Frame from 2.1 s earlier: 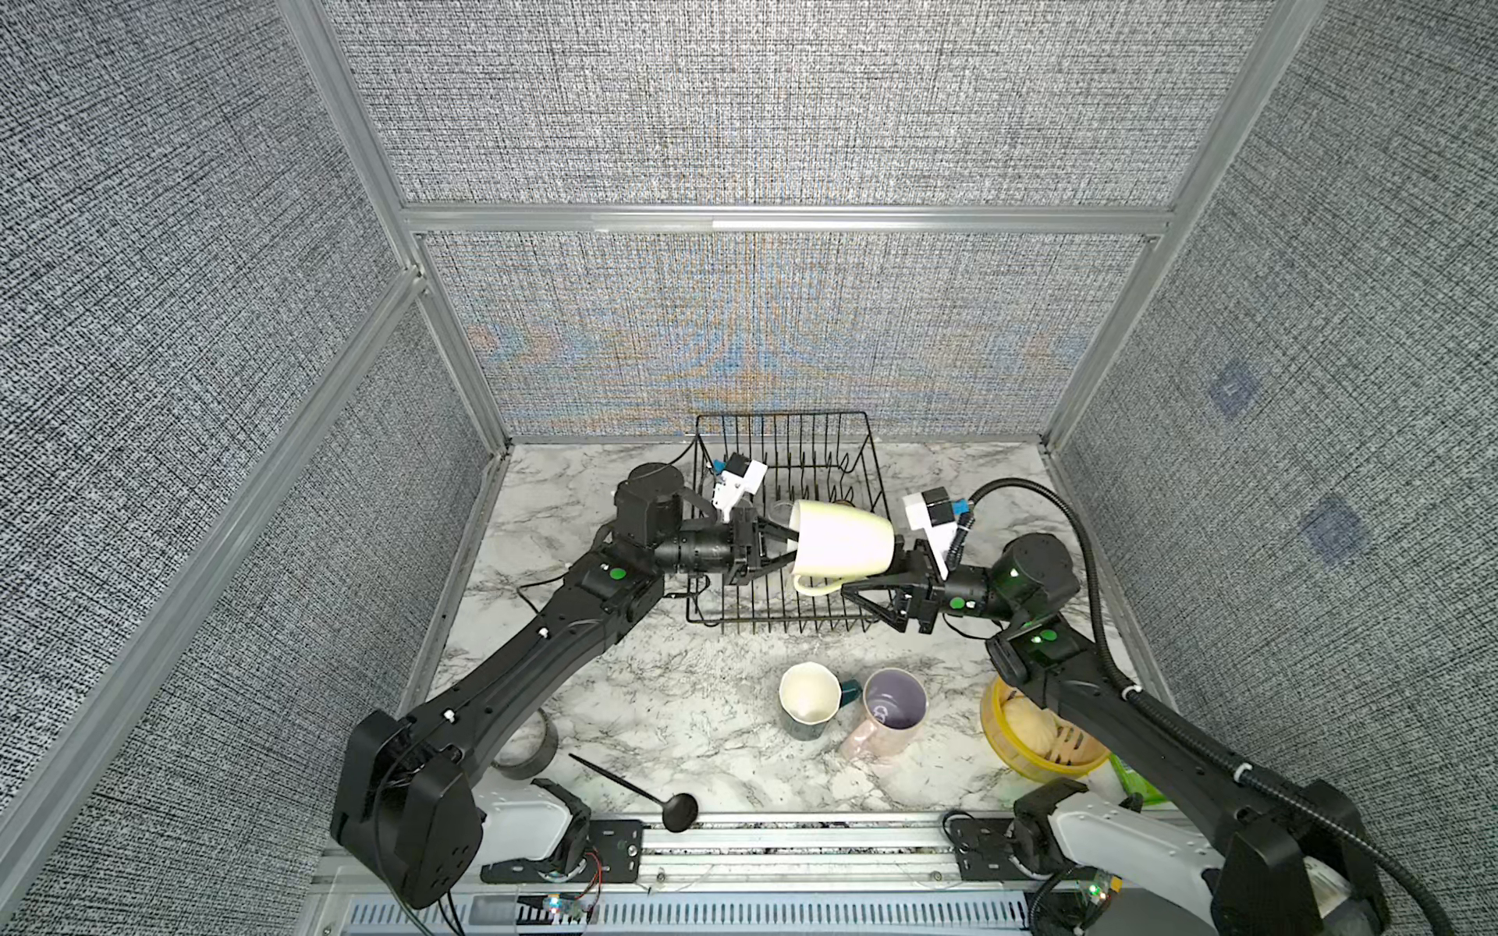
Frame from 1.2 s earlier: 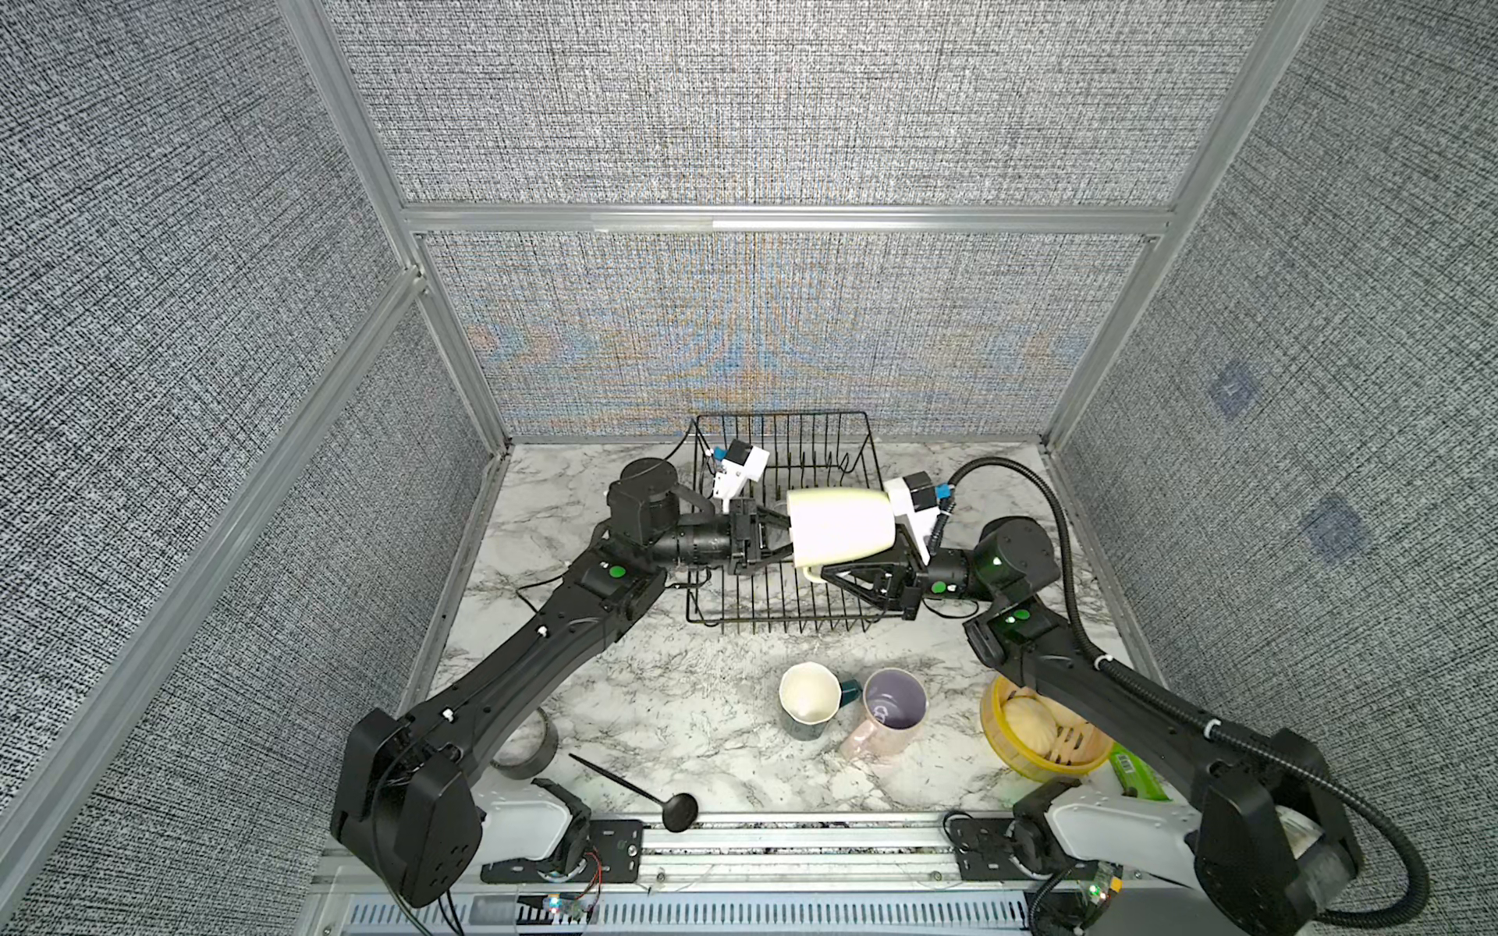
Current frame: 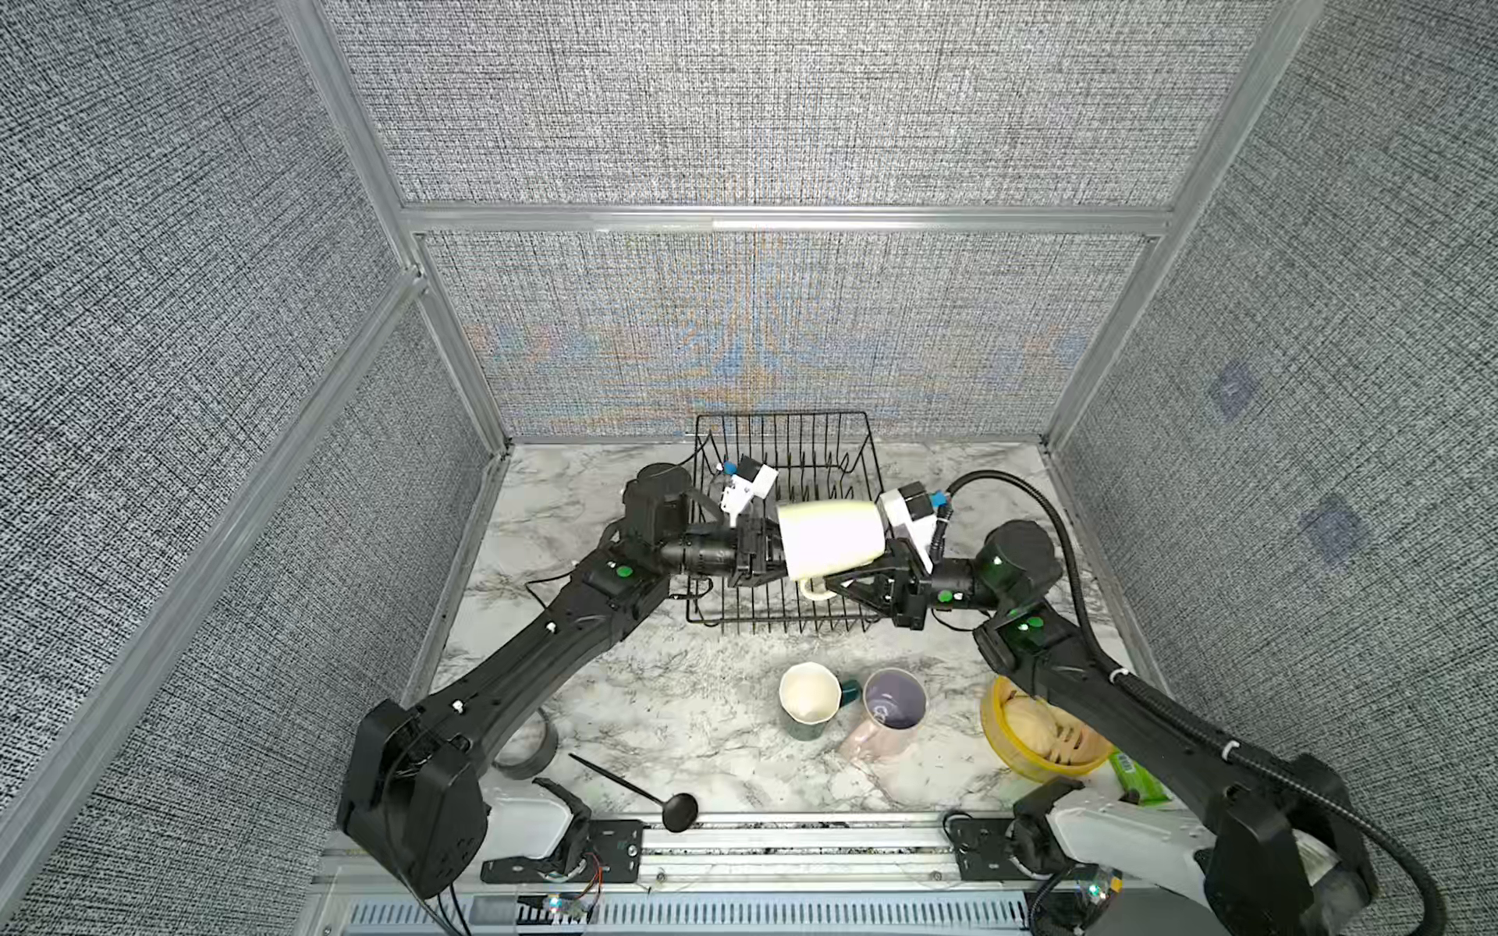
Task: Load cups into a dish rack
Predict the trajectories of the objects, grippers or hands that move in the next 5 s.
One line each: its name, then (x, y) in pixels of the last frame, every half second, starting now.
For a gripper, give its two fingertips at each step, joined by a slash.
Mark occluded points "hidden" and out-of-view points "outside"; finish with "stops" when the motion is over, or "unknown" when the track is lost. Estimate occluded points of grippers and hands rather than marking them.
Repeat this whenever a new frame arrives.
light green mug: (831, 541) (823, 528) (808, 524) (771, 542) (753, 560) (748, 572) stops
robot's left gripper: (815, 560)/(822, 554) (763, 556)/(783, 544) (713, 563)/(740, 550) (664, 580)/(715, 559) (591, 614)/(651, 587) (583, 614)/(644, 587) (585, 619)/(645, 592) (588, 620)/(648, 592) (595, 619)/(655, 594) (613, 615)/(672, 594) (631, 598)/(688, 583)
robot's right gripper: (827, 577)/(825, 573) (823, 554)/(824, 550) (812, 557)/(815, 554) (790, 559)/(793, 554) (777, 580)/(780, 574) (783, 584)/(785, 578) (775, 584)/(776, 578) (770, 586)/(772, 581) (770, 592)/(774, 574) (784, 585)/(789, 566) (801, 623)/(811, 600)

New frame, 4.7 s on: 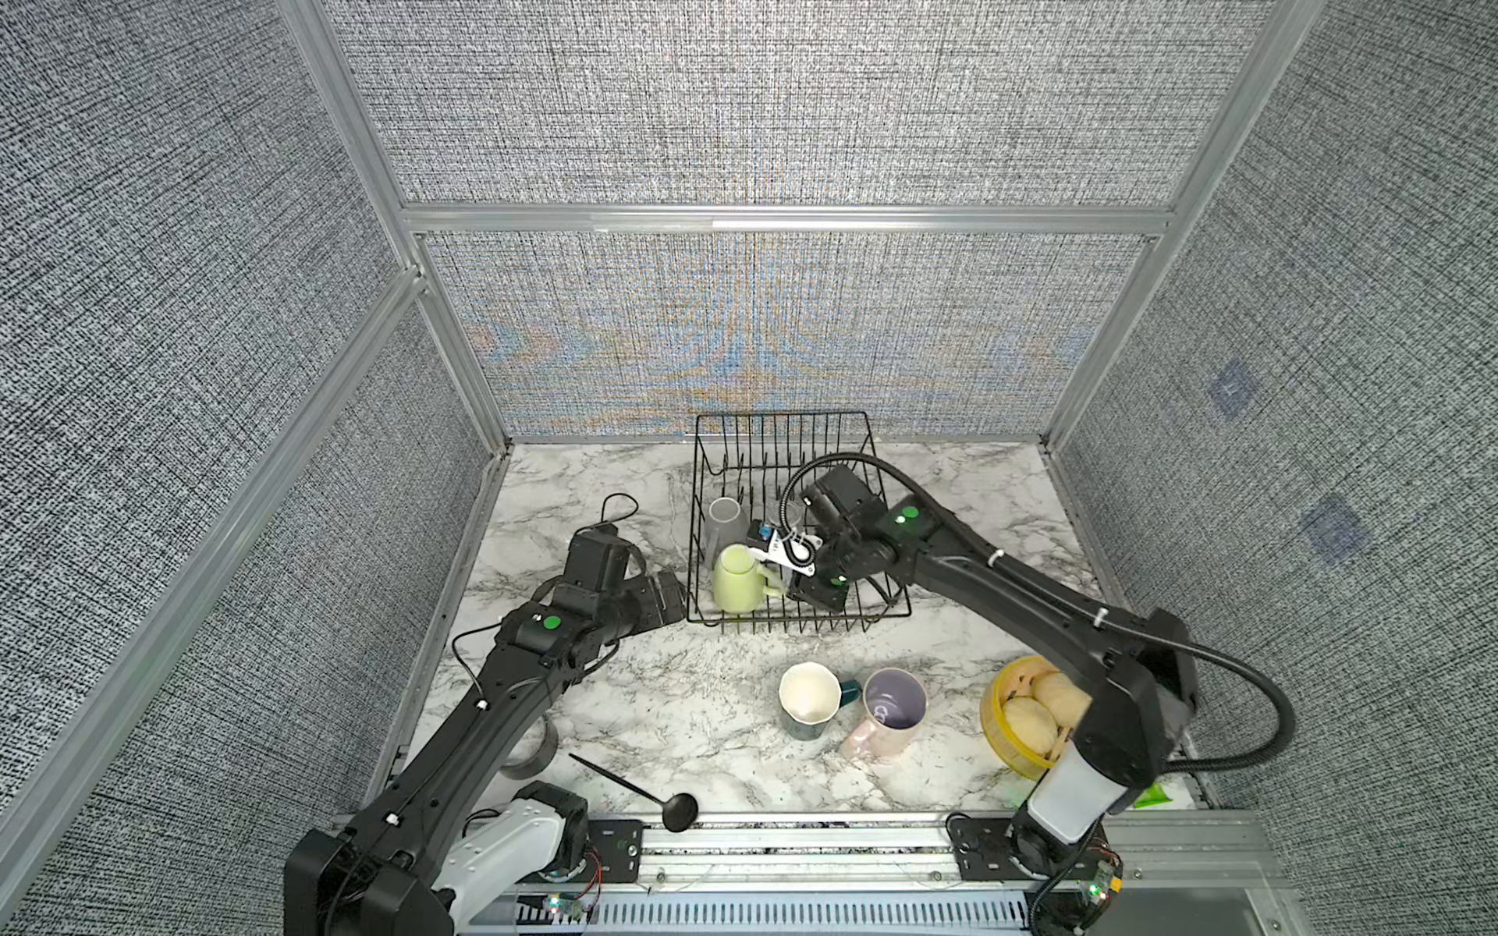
teal mug with white interior: (810, 700) (810, 700) (810, 700) (803, 715) (772, 718) (764, 705) (761, 700) (763, 700) (763, 697) (763, 672) (766, 603)
robot's left gripper: (624, 609)/(682, 592) (632, 592)/(689, 578) (634, 600)/(691, 586) (637, 637)/(691, 623) (665, 665)/(709, 649) (689, 665)/(729, 653) (703, 674)/(741, 666) (715, 693)/(749, 690) (730, 695)/(740, 696) (731, 671)/(736, 671) (735, 585)/(739, 586)
robot's right gripper: (790, 596)/(797, 576) (799, 642)/(811, 615) (824, 696)/(840, 664) (807, 690)/(811, 682) (779, 689)/(780, 687) (773, 676)/(774, 675) (771, 676)/(779, 666) (816, 638)/(831, 623) (835, 624)/(853, 610) (859, 613)/(891, 592) (865, 575)/(902, 577)

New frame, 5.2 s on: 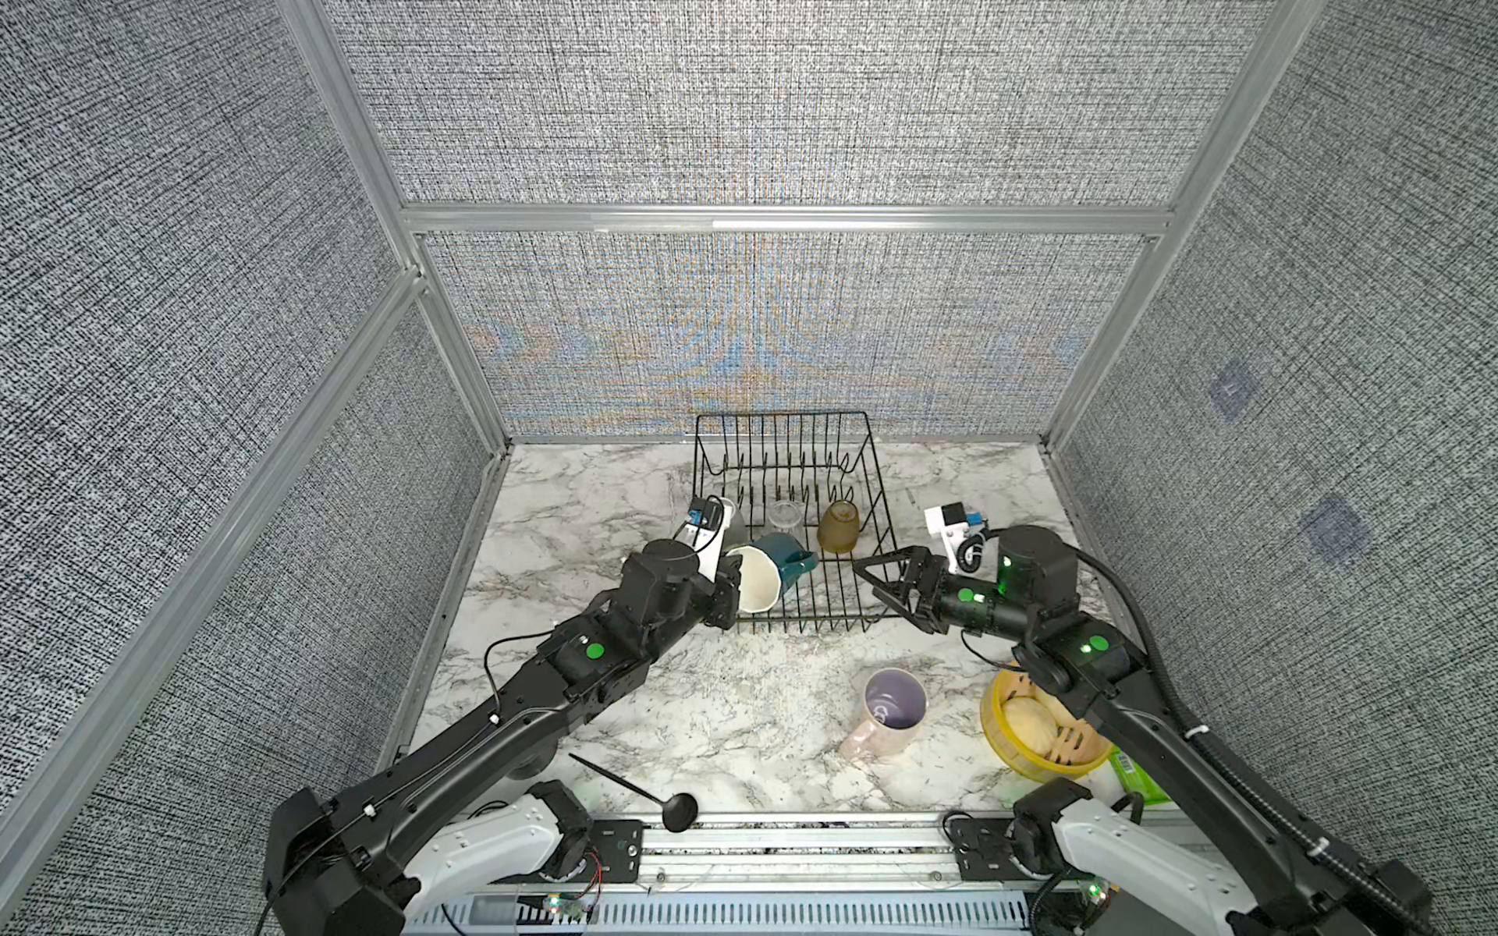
teal mug with white interior: (768, 571) (789, 582) (799, 574) (810, 559) (829, 538) (834, 529) (817, 538) (802, 553) (794, 557) stops
robot's left gripper: (735, 556)/(739, 558) (763, 554)/(767, 558) (766, 564)/(770, 568) (766, 544)/(793, 570) (755, 560)/(785, 588) (713, 559)/(753, 582) (676, 572)/(724, 590) (648, 580)/(706, 592) (649, 582)/(707, 591) (662, 584)/(718, 593) (667, 589)/(722, 598)
robot's right gripper: (855, 566)/(872, 588) (821, 590)/(828, 613) (816, 603)/(816, 604) (824, 579)/(825, 584) (845, 565)/(849, 566) (853, 551)/(859, 549) (844, 543)/(848, 540) (831, 561)/(835, 557) (818, 570)/(821, 566) stops

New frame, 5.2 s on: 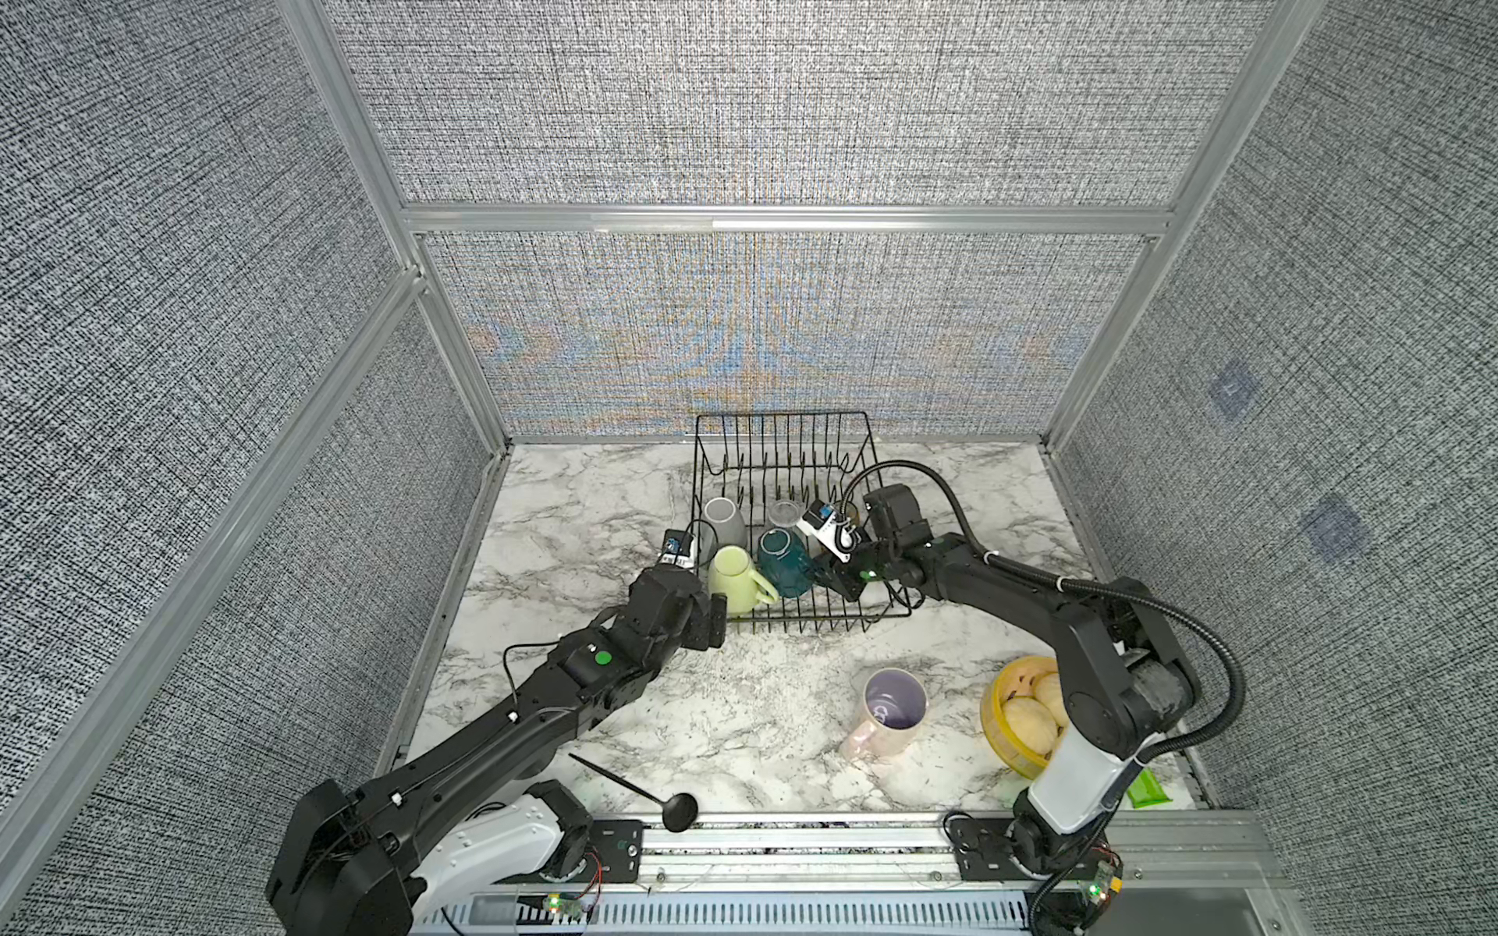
robot's left gripper: (667, 589)/(722, 598) (666, 590)/(720, 599) (670, 592)/(724, 601) (669, 592)/(722, 601) (674, 582)/(728, 593) (682, 577)/(736, 589) (684, 578)/(738, 590) (688, 577)/(741, 589) (695, 569)/(748, 583) (681, 562)/(735, 571) (652, 575)/(706, 575)
robot's right gripper: (807, 573)/(813, 563) (809, 579)/(814, 573) (806, 585)/(809, 583) (802, 583)/(803, 582) (794, 576)/(795, 576) (781, 560)/(781, 560) (783, 559)/(784, 560) (788, 570)/(791, 570) (793, 571)/(795, 571) (792, 564)/(800, 555) (786, 592)/(785, 565)

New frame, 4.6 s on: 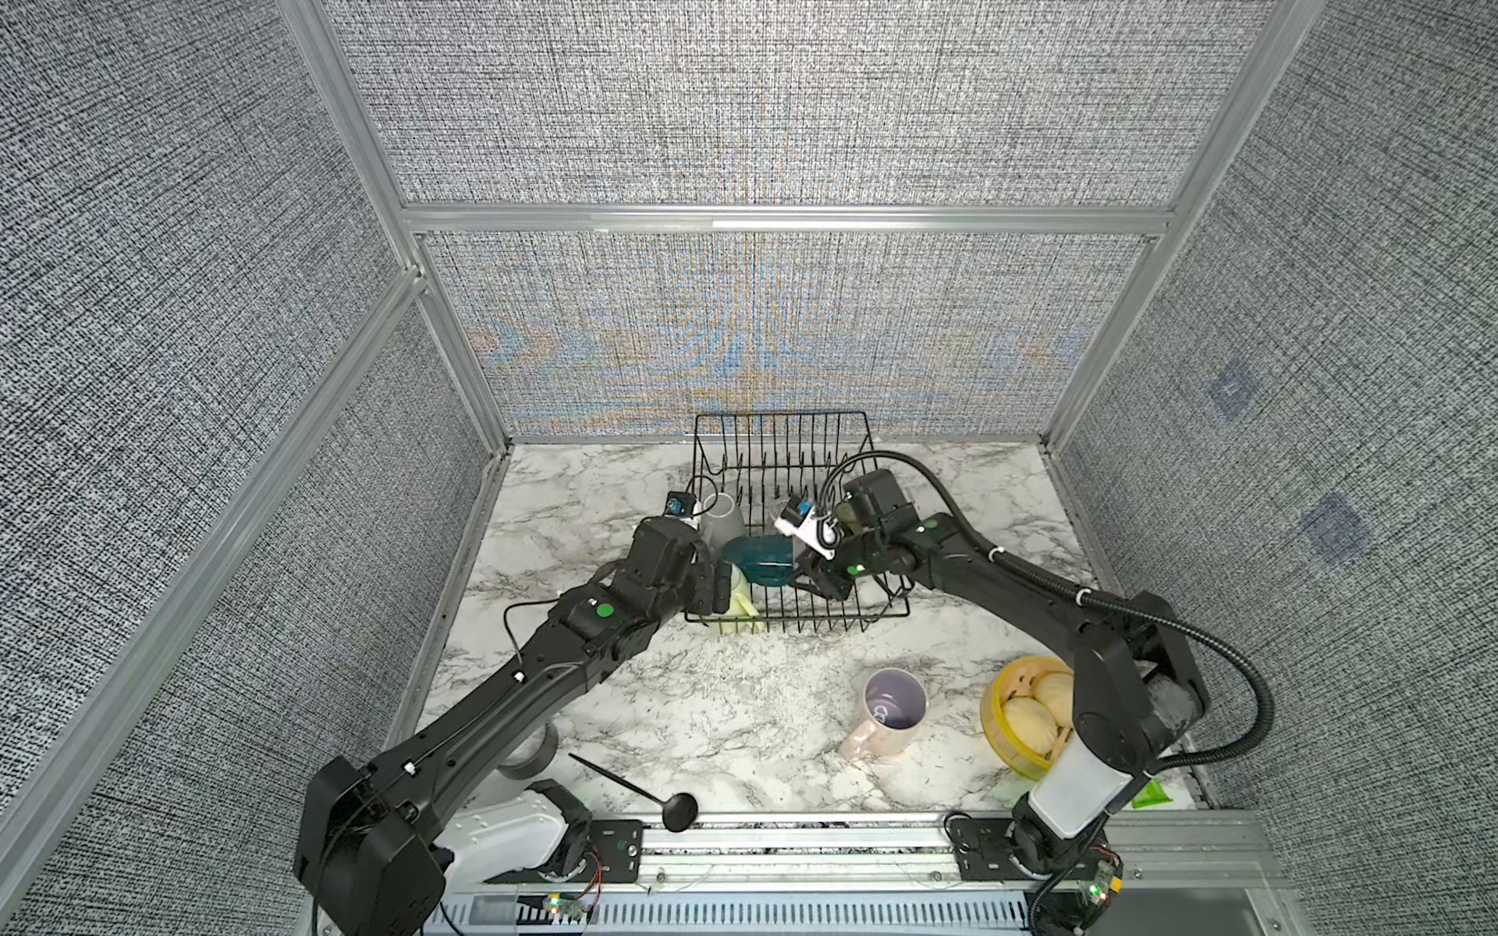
teal mug with white interior: (758, 559) (763, 562) (765, 561) (775, 553) (798, 534) (812, 548) (808, 555) (797, 555) (792, 555) stops
robot's left gripper: (674, 562)/(728, 569) (648, 577)/(702, 575) (643, 585)/(695, 579) (646, 586)/(698, 581) (668, 572)/(717, 569) (745, 523)/(789, 518) (767, 539)/(806, 519) (776, 562)/(809, 533) stops
robot's right gripper: (788, 582)/(798, 563) (784, 594)/(782, 568) (778, 586)/(776, 573) (785, 569)/(784, 563) (816, 549)/(818, 543) (832, 557)/(835, 552) (826, 563)/(829, 557) (814, 560)/(817, 555) (804, 573)/(806, 567) (797, 578)/(799, 571) (793, 587)/(798, 573)

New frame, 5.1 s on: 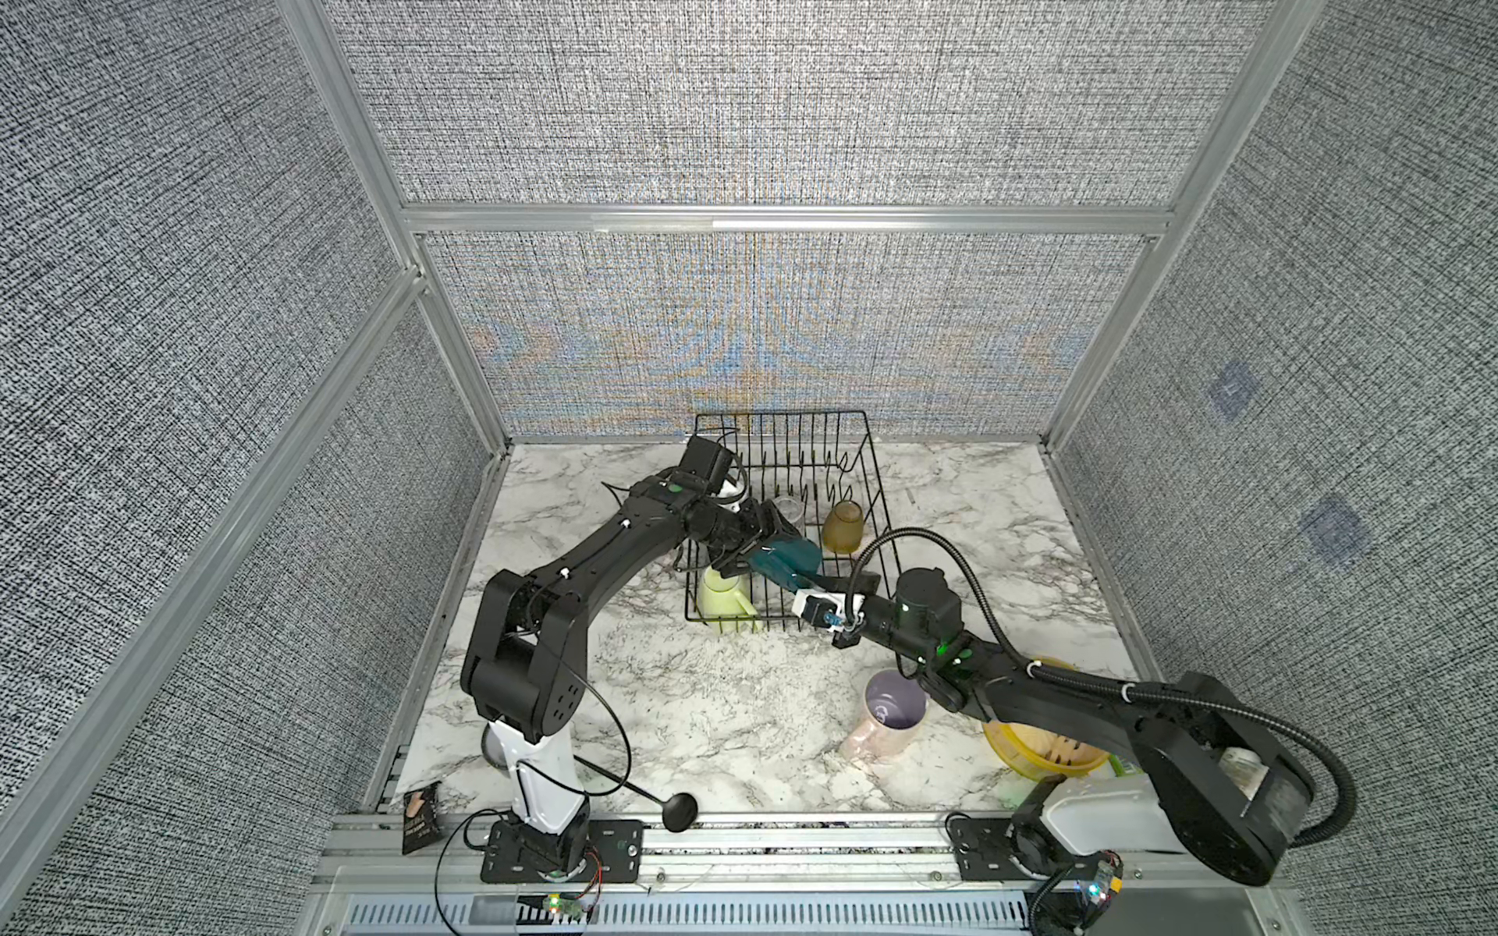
robot's left gripper: (762, 564)/(796, 538) (760, 552)/(802, 536) (758, 560)/(804, 557) (765, 565)/(810, 563) (770, 570)/(816, 572) (770, 571)/(816, 574) (763, 573)/(820, 578) (765, 561)/(823, 567) (759, 535)/(822, 541) (704, 552)/(770, 562) (678, 567)/(744, 577)
robot's right gripper: (795, 591)/(801, 575) (823, 609)/(835, 579) (879, 553)/(914, 526) (892, 554)/(931, 535) (899, 560)/(940, 546) (897, 572)/(939, 564) (899, 626)/(942, 627) (901, 651)/(946, 652) (893, 689)/(930, 685) (888, 691)/(902, 689) (878, 692)/(881, 691)

